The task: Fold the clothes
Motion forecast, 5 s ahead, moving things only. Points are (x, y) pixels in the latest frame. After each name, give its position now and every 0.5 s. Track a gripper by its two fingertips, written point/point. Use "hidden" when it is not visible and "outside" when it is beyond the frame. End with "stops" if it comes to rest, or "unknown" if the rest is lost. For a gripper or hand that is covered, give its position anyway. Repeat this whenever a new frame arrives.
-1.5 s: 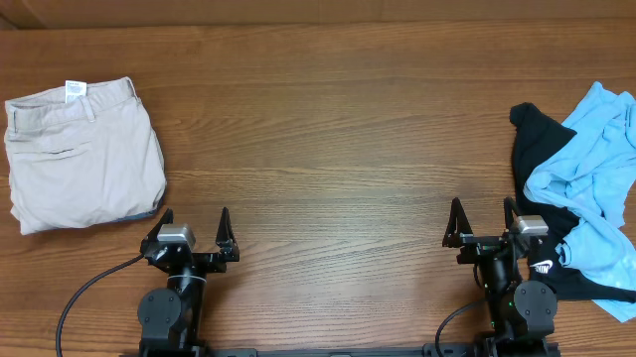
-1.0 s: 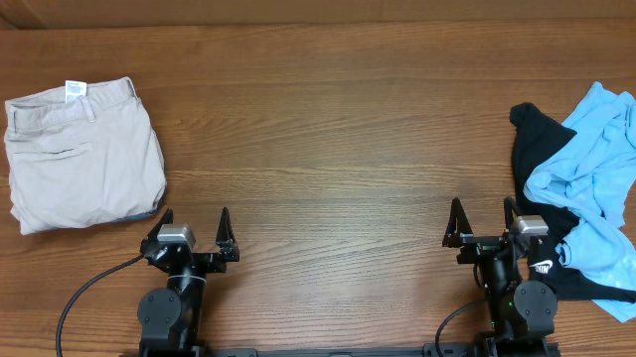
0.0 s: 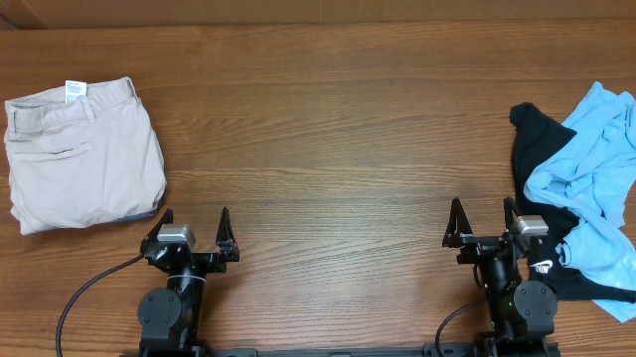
robot's left gripper: (172, 211)/(224, 209) (172, 211)/(224, 209) (171, 211)/(223, 209) (171, 213)/(223, 210) (159, 193)/(214, 188) (168, 189)/(221, 183) (181, 189)/(232, 184) (181, 188)/(232, 183) stops
robot's right gripper: (455, 200)/(505, 199) (455, 200)/(504, 199) (455, 200)/(505, 199) (467, 196)/(518, 200) (476, 161)/(531, 171) (472, 142)/(525, 153) (532, 168)/(580, 192) (548, 188)/(555, 191) (584, 161)/(584, 161) (548, 184)/(580, 199) (532, 187)/(565, 201)

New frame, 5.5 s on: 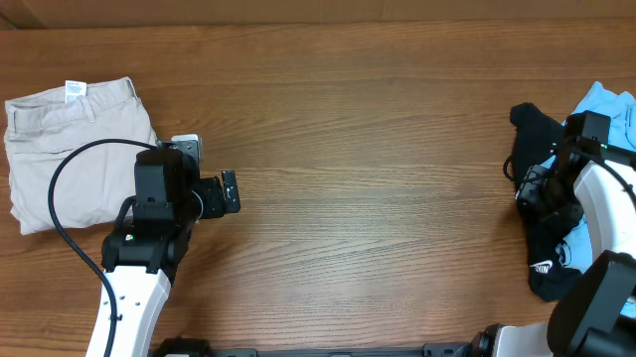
light blue T-shirt: (597, 192) (599, 192) (603, 179) (596, 155) (612, 169) (608, 188) (607, 186) (607, 186) (607, 186) (607, 186) (621, 94)
black garment: (554, 204) (554, 204) (552, 165) (547, 139) (566, 164) (570, 156) (566, 157) (566, 157) (566, 157) (566, 157) (574, 129)
robot's right gripper: (526, 199)/(556, 211) (551, 200)/(551, 200) outside outside outside outside outside (603, 137)/(633, 156) (602, 153)/(613, 160) (625, 144)/(626, 144) outside

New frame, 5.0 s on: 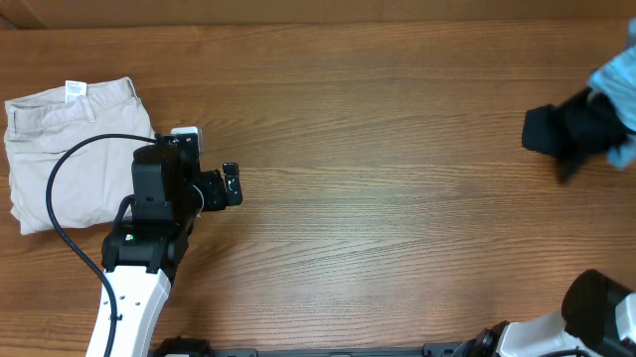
light blue T-shirt: (621, 94) (602, 126) (574, 104) (451, 110) (409, 126) (409, 126) (409, 126) (437, 131) (465, 137) stops
black garment: (574, 129) (515, 166) (515, 166) (517, 169) (517, 169) (518, 169) (519, 169) (534, 187) (549, 206) stops
robot's left gripper: (184, 172)/(234, 168) (184, 172)/(234, 167) (183, 166)/(234, 161) (183, 166)/(234, 161) (183, 166)/(234, 161) (184, 166)/(234, 161) (186, 166)/(236, 161) (189, 166)/(238, 162) (238, 149)/(276, 152) (327, 128)/(363, 135) (355, 140)/(384, 144)
robot's right gripper: outside outside outside (425, 22)/(428, 23) (489, 50)/(511, 54) (530, 97)/(542, 105) (511, 127)/(524, 134) (561, 158)/(576, 168) (578, 171)/(593, 184) (566, 169)/(581, 181) (565, 169)/(580, 181)

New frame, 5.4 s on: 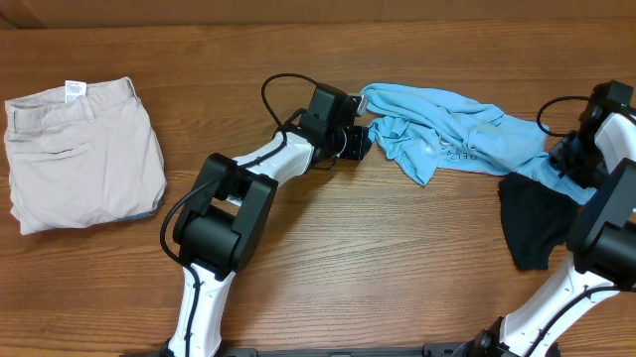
light blue T-shirt: (465, 137) (418, 134) (360, 139) (356, 142) (356, 142) (356, 142) (356, 142) (354, 142) (383, 138) (403, 140) (390, 124)
black garment: (549, 206) (549, 206) (549, 206) (556, 204) (567, 202) stops
robot's left gripper: (368, 143)/(368, 143) (289, 119)/(289, 119) (182, 105)/(182, 105) (173, 141)/(173, 141) (171, 145)/(171, 145) (170, 146)/(170, 146) (170, 145)/(170, 145) (171, 145)/(171, 145) (178, 178)/(178, 178) (180, 186)/(180, 186) (172, 65)/(172, 65)
robot's right gripper: (565, 169)/(580, 182) (564, 169)/(580, 182) (563, 169)/(578, 181) (601, 174)/(615, 189) (590, 133)/(609, 151) (468, 127)/(495, 133) (428, 159)/(449, 163) (442, 157)/(442, 157) (511, 41)/(511, 41) (515, 33)/(515, 33) (542, 4)/(542, 4)

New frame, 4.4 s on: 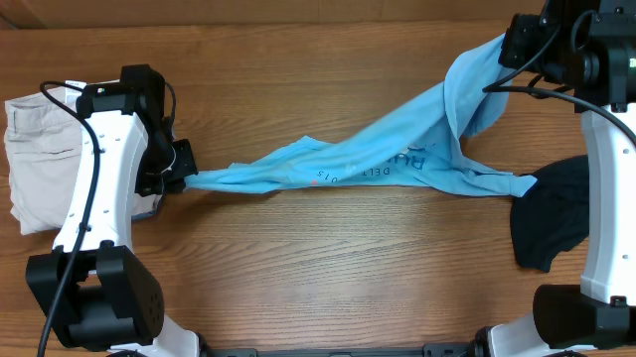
light blue T-shirt: (405, 144) (392, 127) (378, 117) (371, 115) (368, 116) (366, 117) (306, 134) (302, 138) (302, 138) (302, 138) (313, 131)
robot's left gripper: (179, 191)/(180, 191) (181, 107)/(181, 107) (165, 76)/(207, 55) (314, 121)/(358, 122) (403, 174)/(439, 176) (396, 192)/(396, 192) (216, 144)/(216, 144) stops
robot's right gripper: (514, 37)/(514, 38) (526, 15)/(527, 15) (554, 21)/(572, 28) (546, 63)/(564, 69) (542, 65)/(560, 71) (545, 67)/(563, 74) (540, 102)/(557, 109) (458, 138)/(473, 144) (410, 164)/(426, 166) (415, 161)/(432, 163) (425, 165)/(426, 165)

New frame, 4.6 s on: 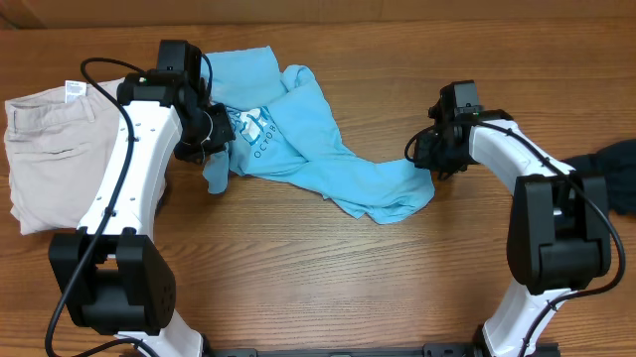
light blue T-shirt: (302, 138) (316, 130) (329, 122) (341, 112) (347, 107) (345, 150) (341, 65) (349, 46) (353, 105) (350, 127) (352, 117)
robot's left gripper: (220, 147)/(221, 147) (218, 144)/(218, 144) (177, 105)/(177, 105) (192, 102)/(192, 102) (103, 67)/(103, 67) (103, 47)/(103, 47) outside (181, 36)/(181, 36) (250, 166)/(250, 165) (246, 221)/(246, 221) (241, 160)/(253, 159)
robot's right gripper: (415, 161)/(430, 163) (437, 161)/(437, 161) (554, 58)/(554, 58) (545, 70)/(545, 70) outside outside outside (593, 32)/(593, 32) (522, 163)/(522, 163) (536, 202)/(536, 202) (535, 198)/(535, 198)

